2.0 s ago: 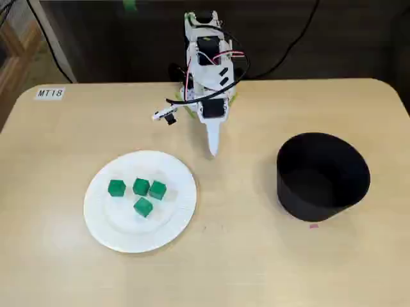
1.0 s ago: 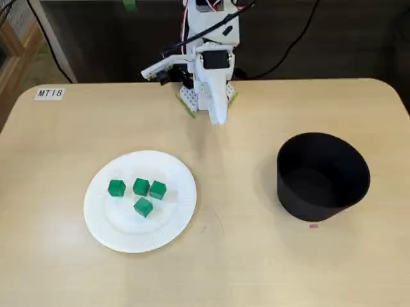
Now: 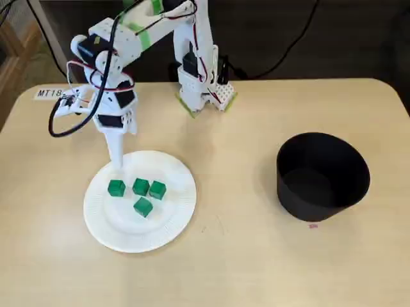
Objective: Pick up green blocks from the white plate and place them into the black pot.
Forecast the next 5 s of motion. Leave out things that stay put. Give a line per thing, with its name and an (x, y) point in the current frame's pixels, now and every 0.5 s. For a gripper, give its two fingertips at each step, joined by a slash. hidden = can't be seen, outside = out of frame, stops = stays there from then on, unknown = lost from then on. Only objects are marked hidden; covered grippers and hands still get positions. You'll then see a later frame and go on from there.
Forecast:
green block: (117, 188) (117, 188) (117, 188) (117, 188) (118, 189) (160, 176) (331, 146) (313, 156) (313, 194) stops
gripper: (132, 133)/(120, 167) (129, 147)/(118, 186) (129, 164)/(117, 203) (124, 175)/(112, 210) (125, 180)/(122, 189) (190, 178)/(190, 183) (328, 150)/(338, 152) (311, 156)/(330, 162) (271, 155)/(272, 156) (159, 152)/(152, 167) (147, 155)/(134, 183)

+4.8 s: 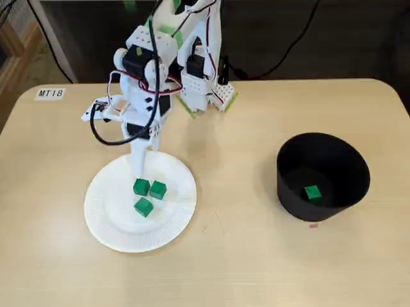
green block: (313, 194) (313, 194) (313, 194) (313, 194) (313, 194) (313, 194) (315, 197) (319, 200) (322, 204) stops
green block: (141, 187) (141, 187) (142, 183) (144, 179) (133, 178) (232, 147) (272, 153) (291, 170) (309, 187) stops
gripper: (152, 150)/(137, 177) (143, 159)/(131, 189) (153, 161)/(145, 188) (151, 168)/(145, 185) (142, 174)/(138, 183) (219, 151)/(219, 153) (313, 150)/(321, 151) (313, 159)/(330, 162) (273, 162)/(273, 163) (166, 151)/(166, 151) (157, 164)/(157, 164)

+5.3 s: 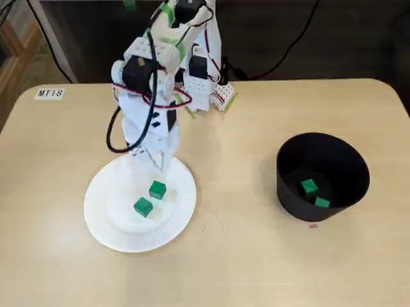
green block: (143, 207) (143, 207) (143, 207) (143, 207) (143, 207) (145, 204) (149, 201) (149, 200) (152, 193) stops
green block: (158, 190) (158, 190) (158, 190) (158, 190) (158, 190) (158, 190) (158, 190) (162, 185) (165, 183) stops
gripper: (158, 167)/(158, 167) (150, 168)/(139, 168) (130, 192)/(130, 192) (140, 181)/(122, 201) (146, 181)/(130, 203) (151, 182)/(136, 205) (150, 189)/(141, 203) (147, 191)/(141, 201) (147, 171)/(131, 195) (156, 157)/(143, 184) (151, 171)/(146, 200)

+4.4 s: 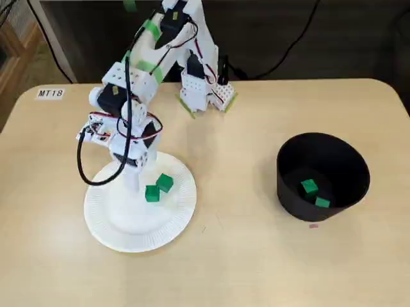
green block: (152, 193) (154, 194) (155, 194) (156, 194) hidden hidden (217, 169) (301, 155) (326, 183) (314, 184) (314, 184)
gripper: (155, 156)/(140, 183) (154, 168)/(149, 197) (151, 173)/(148, 202) (156, 174)/(157, 201) (159, 174)/(159, 182) (135, 183)/(132, 191) (216, 171)/(218, 179) (328, 146)/(337, 149) (326, 161)/(353, 170) (214, 172)/(214, 172) (170, 146)/(149, 172)

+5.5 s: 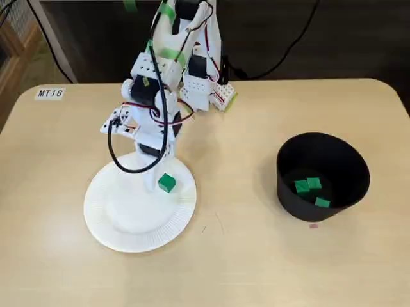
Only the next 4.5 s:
green block: (167, 183) (167, 183) (165, 187) (170, 190) (201, 195) (260, 198) (306, 200) stops
gripper: (170, 154)/(153, 184) (173, 164)/(156, 192) (173, 176)/(164, 189) (161, 191)/(155, 198) (288, 170)/(290, 172) (324, 169)/(331, 169) (316, 155)/(341, 150) (210, 136)/(210, 136) (210, 149)/(210, 149) (213, 152)/(213, 152)

